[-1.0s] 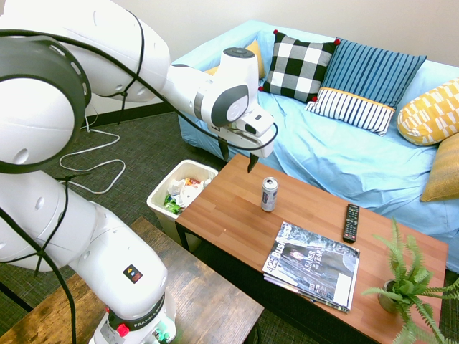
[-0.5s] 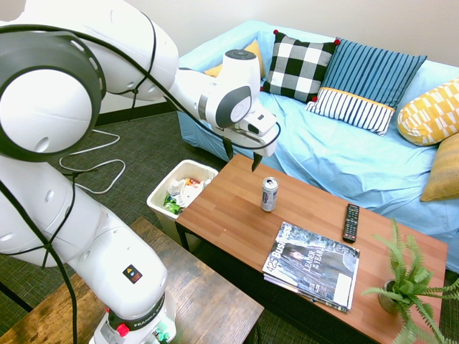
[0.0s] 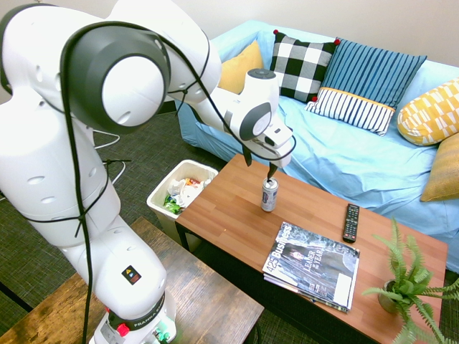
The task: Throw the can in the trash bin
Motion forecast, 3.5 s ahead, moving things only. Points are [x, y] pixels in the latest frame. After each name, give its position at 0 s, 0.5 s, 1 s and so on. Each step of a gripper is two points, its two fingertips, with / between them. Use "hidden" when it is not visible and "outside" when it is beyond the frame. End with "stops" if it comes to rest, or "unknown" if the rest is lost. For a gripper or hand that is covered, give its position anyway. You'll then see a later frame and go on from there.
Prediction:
silver drink can: [269, 194] [269, 194] [269, 194] [269, 194] [268, 194] [263, 180] [237, 153] [206, 146]
gripper: [270, 177]/[252, 165] [281, 184]/[265, 172] [281, 192]/[266, 180] [278, 195]/[263, 182] [276, 197]/[263, 186] [272, 180]/[264, 174] [244, 147]/[235, 142] [215, 140]/[206, 137]

